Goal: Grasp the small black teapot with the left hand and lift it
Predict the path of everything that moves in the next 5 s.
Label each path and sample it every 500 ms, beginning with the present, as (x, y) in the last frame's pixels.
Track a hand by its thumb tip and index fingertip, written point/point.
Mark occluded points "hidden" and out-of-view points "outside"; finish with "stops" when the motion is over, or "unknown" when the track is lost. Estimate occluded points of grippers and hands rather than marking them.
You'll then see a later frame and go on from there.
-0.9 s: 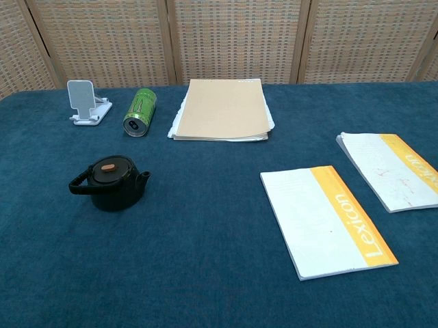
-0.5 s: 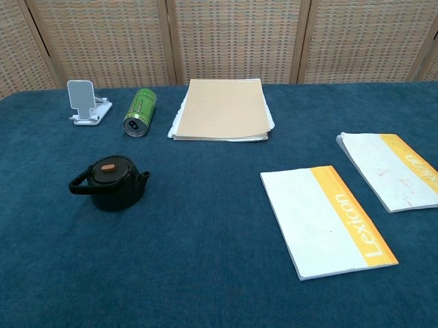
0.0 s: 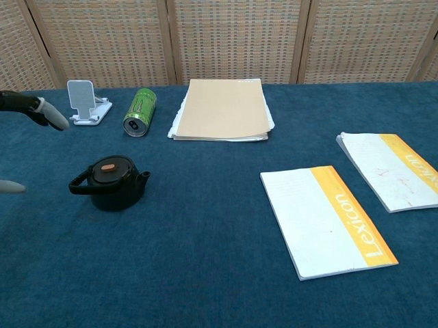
small black teapot: (113, 183) (113, 183) (113, 183) (113, 183) (113, 183) (113, 183) (108, 185) (88, 196) (66, 199) (53, 196) (48, 191)
left robot hand: (25, 189)/(67, 128) (66, 204)/(101, 156) (78, 217)/(110, 172) (79, 225)/(110, 182) (79, 232)/(108, 188) (84, 239)/(111, 197) (79, 232)/(91, 201) (73, 218)/(55, 184) (75, 203)/(30, 166) (67, 164)/(19, 153) (56, 138)/(13, 146)

